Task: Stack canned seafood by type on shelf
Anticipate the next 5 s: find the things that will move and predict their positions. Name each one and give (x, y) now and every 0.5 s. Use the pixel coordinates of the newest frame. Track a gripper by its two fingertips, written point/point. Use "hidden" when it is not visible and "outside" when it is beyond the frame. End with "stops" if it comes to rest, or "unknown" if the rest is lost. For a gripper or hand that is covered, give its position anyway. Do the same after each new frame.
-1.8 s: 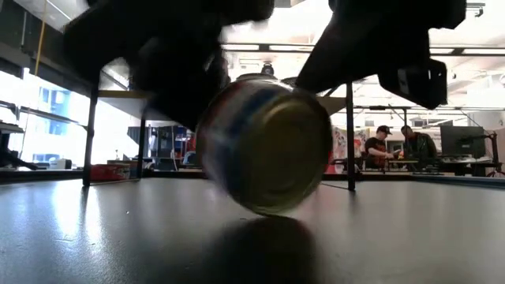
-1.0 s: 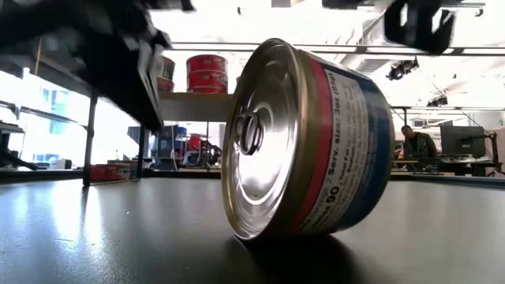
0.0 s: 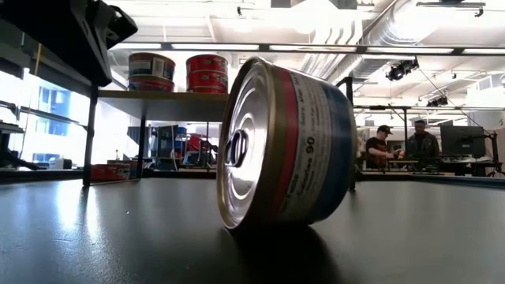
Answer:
blue Wild Planet tuna can: (286, 144) (271, 147) (259, 149) (252, 151) (246, 153) (242, 155) (241, 155) stops
left gripper: (103, 87)/(111, 81) (103, 88)/(110, 81) (87, 89)/(95, 84) (119, 77)/(128, 71) (142, 69)/(151, 62) (158, 75)/(166, 69) (180, 86)/(187, 80) (201, 96)/(209, 91) (220, 106)/(227, 101) (229, 110)/(235, 104) (231, 117)/(237, 110)
right gripper: outside (222, 57)/(284, 90) (235, 80)/(292, 106) (229, 83)/(282, 109) (220, 88)/(267, 111) (214, 87)/(271, 114) (237, 69)/(295, 98) (261, 51)/(319, 81) (277, 36)/(330, 60) (263, 37)/(289, 23) outside

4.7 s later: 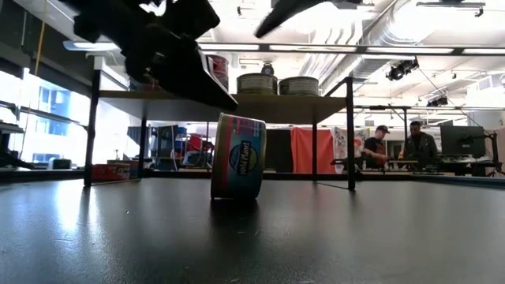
blue Wild Planet tuna can: (238, 156) (238, 157) (238, 157) (246, 156) (253, 154) (258, 154) (255, 148) (242, 117) (277, 29) (216, 4) hidden
left gripper: (233, 111)/(238, 105) (229, 121)/(236, 114) (226, 130)/(233, 123) (224, 127)/(231, 120) (224, 124)/(229, 117) (226, 123)/(231, 116) (212, 111)/(217, 104) (145, 50)/(152, 44) outside outside outside
right gripper: (257, 37)/(273, 8) outside outside outside (288, 53)/(304, 56) (224, 88)/(280, 107) (229, 125)/(283, 123) (229, 109)/(271, 96) (281, 27)/(295, 21) outside outside

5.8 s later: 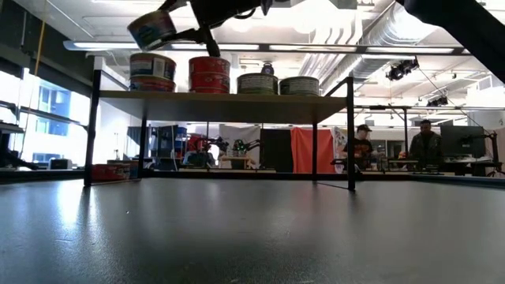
blue Wild Planet tuna can: (152, 31) (153, 32) (152, 31) (160, 31) (161, 33) (163, 35) (162, 36) (161, 38) (163, 41) stops
left gripper: outside outside outside (150, 2)/(152, 0) (151, 22)/(154, 18) (144, 14)/(148, 10) (145, 19)/(148, 15) (146, 24)/(149, 20) (147, 29)/(150, 25) (148, 33)/(151, 29) (148, 33)/(151, 29)
right gripper: (158, 11)/(160, 41) (159, 12)/(161, 41) (158, 11)/(160, 40) (159, 13)/(171, 38) (157, 18)/(173, 41) (158, 21)/(175, 41) (156, 23)/(174, 42) (155, 25)/(174, 44) (157, 29)/(176, 50) (161, 33)/(180, 57) (156, 30)/(180, 55)

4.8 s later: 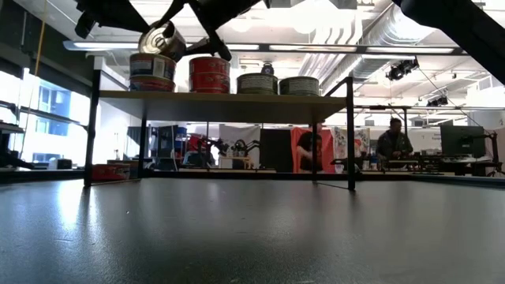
blue Wild Planet tuna can: (163, 43) (162, 42) (161, 42) (161, 42) (163, 31) (158, 17) (152, 5) (151, 0) (126, 1) (134, 22) (138, 31)
left gripper: (148, 33)/(151, 29) (147, 32)/(150, 28) (149, 25)/(152, 21) (151, 19)/(154, 15) (129, 9)/(132, 6) outside outside outside (118, 8)/(134, 0) (120, 33)/(131, 6) (126, 40)/(138, 14)
right gripper: (153, 28)/(178, 54) (159, 32)/(179, 56) (162, 35)/(178, 54) (163, 39)/(177, 51) (165, 27)/(179, 37) (162, 14)/(175, 20) (157, 4)/(170, 6) (156, 0)/(170, 0) (194, 14)/(207, 23) (200, 20)/(210, 35) (231, 12)/(234, 14)

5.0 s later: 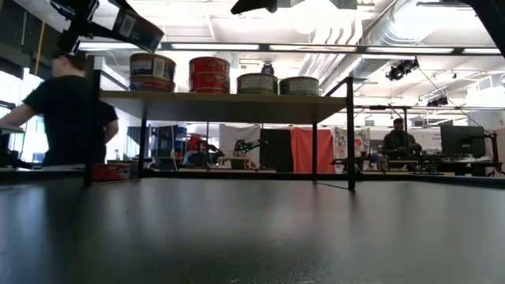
blue Wild Planet tuna can: (138, 31) (148, 39) (150, 39) (151, 38) (152, 39) (152, 40) (152, 41) (151, 43) (154, 41) stops
left gripper: (126, 40)/(138, 14) (139, 49)/(151, 24) (142, 49)/(150, 23) (144, 49)/(151, 22) (145, 49)/(152, 22) (142, 51)/(149, 24) (138, 53)/(145, 25) (134, 54)/(142, 27) (137, 52)/(144, 24) stops
right gripper: (231, 12)/(234, 14) outside outside (167, 36)/(175, 46) (170, 40)/(174, 47) (170, 41)/(175, 47) (171, 42)/(175, 47) (171, 43)/(175, 47) (178, 44)/(181, 48) (185, 45)/(188, 48) (178, 38)/(180, 42)

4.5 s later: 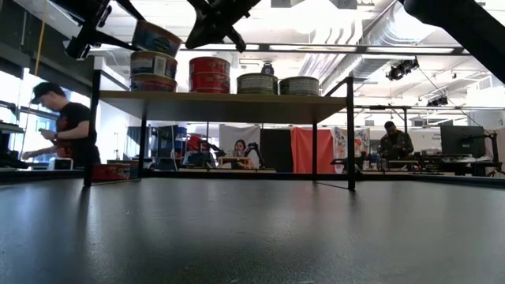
left gripper: (140, 50)/(146, 22) (139, 50)/(146, 22) (138, 50)/(147, 23) (137, 50)/(147, 23) (137, 51)/(149, 22) (136, 49)/(154, 17) (132, 36)/(143, 3) (128, 25)/(135, 0) (111, 39)/(121, 12) (101, 79)/(108, 74) (94, 118)/(97, 114)
right gripper: (185, 45)/(188, 48) (178, 38)/(180, 42) (170, 32)/(173, 35) (163, 25)/(166, 29) (162, 26)/(165, 30) (161, 28)/(164, 32) (163, 26)/(166, 30) (177, 20)/(180, 24) (199, 28)/(202, 32) (206, 36)/(210, 39) (216, 37)/(219, 41)

